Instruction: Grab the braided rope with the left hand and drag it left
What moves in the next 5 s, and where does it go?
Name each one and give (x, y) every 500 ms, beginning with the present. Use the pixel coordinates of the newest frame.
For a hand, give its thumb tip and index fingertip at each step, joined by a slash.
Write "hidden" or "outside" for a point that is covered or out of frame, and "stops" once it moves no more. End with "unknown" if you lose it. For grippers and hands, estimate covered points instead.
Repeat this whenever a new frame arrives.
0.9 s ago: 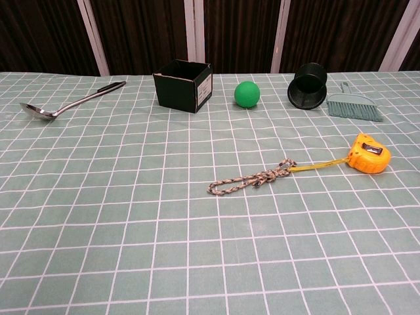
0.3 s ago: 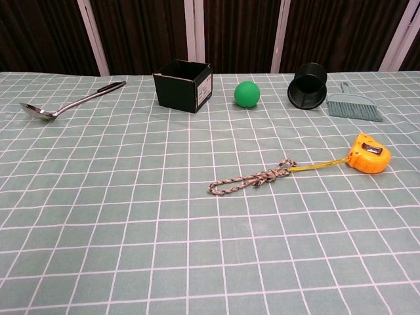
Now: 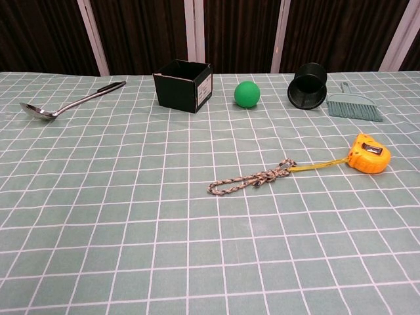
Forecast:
braided rope: (254, 178) (254, 178) (254, 178) (254, 178) (254, 178) (254, 178) (254, 178) (254, 178) (254, 172) (239, 143) (184, 110)
yellow tape measure: (368, 155) (368, 155) (368, 155) (368, 155) (368, 155) (368, 155) (368, 155) (368, 155) (367, 155) (353, 156) (295, 157)
five-fingered robot hand: outside outside (39, 144)/(73, 104) (154, 165)/(174, 138) (198, 188)/(209, 171) (211, 191)/(219, 180) (211, 195)/(218, 185) (213, 194)/(217, 188) (210, 179)/(214, 176) (190, 135)/(193, 131) (135, 86)/(139, 81)

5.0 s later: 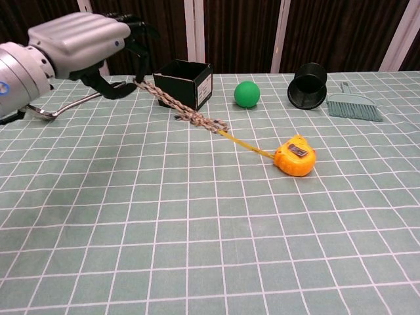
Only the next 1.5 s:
braided rope: (184, 110) (96, 74) (14, 72) (10, 81)
yellow tape measure: (295, 157) (203, 154) (101, 147) (89, 146)
five-fingered robot hand: (135, 86)/(139, 81) (46, 35)/(50, 30) outside outside

